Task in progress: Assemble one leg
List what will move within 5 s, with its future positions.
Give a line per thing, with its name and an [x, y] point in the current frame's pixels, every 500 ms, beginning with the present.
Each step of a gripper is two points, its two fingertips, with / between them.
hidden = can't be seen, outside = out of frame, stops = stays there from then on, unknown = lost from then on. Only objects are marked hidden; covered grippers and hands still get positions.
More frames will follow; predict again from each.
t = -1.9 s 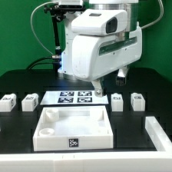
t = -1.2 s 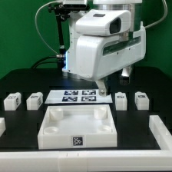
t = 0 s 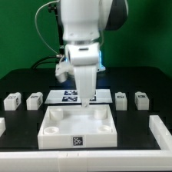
white square tabletop: [78, 126] [78, 126] [78, 124] [88, 127] [109, 133] [120, 135] stops
gripper: [88, 104]/[86, 95] [78, 117]/[78, 106] [78, 112]/[78, 111] [78, 112]/[78, 111] [108, 120]/[107, 119] [116, 123]/[115, 122] [116, 127]/[115, 119] [116, 129]/[114, 117] [117, 123]/[116, 111] [139, 94]/[151, 87] [137, 96]/[158, 90]

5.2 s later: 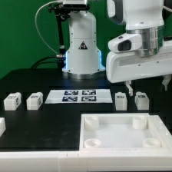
white table leg with tags: [142, 101] [142, 101] [142, 101] [142, 101] [143, 101] [145, 100] [145, 92] [144, 73] [144, 69] [144, 65] [144, 71]
gripper: [136, 95]/[160, 91] [135, 94]/[160, 91] [136, 97]/[160, 96] [136, 98]/[160, 97] [137, 103]/[160, 102] [143, 103]/[154, 103] [143, 103]/[154, 103] [140, 76]/[153, 75] [136, 71]/[150, 70] [138, 53]/[153, 51] [137, 60]/[154, 56]

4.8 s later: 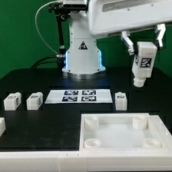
white table leg with tags: [144, 63] [144, 82] [144, 102] [153, 117] [159, 121] [159, 120] [157, 118] [155, 119] [153, 120] [151, 121] [151, 123]
gripper: [137, 53]/[153, 50] [137, 61]/[155, 57] [131, 77]/[149, 74] [142, 112]/[159, 109] [153, 110]/[170, 107] [149, 110]/[165, 107] [148, 107]/[163, 104] [143, 111]/[158, 108] [144, 110]/[160, 107] [141, 111]/[157, 108] [141, 115]/[156, 113]

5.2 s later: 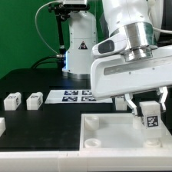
gripper: [142, 116]/[157, 113] [143, 116]/[158, 113] [134, 118]/[167, 111] [134, 118]/[168, 111] [139, 115]/outside [132, 122]/[166, 113] [142, 120]/[158, 117] [147, 117]/[160, 120] [150, 116]/[158, 121] [139, 115]/[170, 120] [139, 119]/outside

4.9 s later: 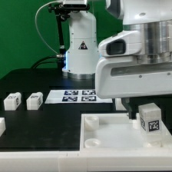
white table leg with tags: [151, 127] [155, 127] [155, 128] [154, 128] stops
gripper: [137, 118]/outside [146, 118]/[169, 116] [143, 117]/[158, 120] [144, 115]/[150, 120] [146, 111]/[159, 120] [136, 113]/[170, 116] [141, 120]/outside [145, 119]/[162, 122] [144, 117]/[153, 122] [152, 116]/[151, 122] [156, 113]/[159, 122]

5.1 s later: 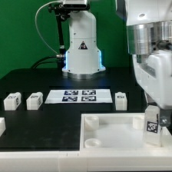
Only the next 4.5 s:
gripper: [154, 112]/[163, 122] [144, 114]/outside [148, 118]/[170, 124] [149, 119]/[154, 124] [156, 119]/[155, 124] [146, 117]/[164, 127] [141, 117]/outside [149, 118]/[163, 122] [153, 118]/[156, 124] [156, 116]/[157, 125]

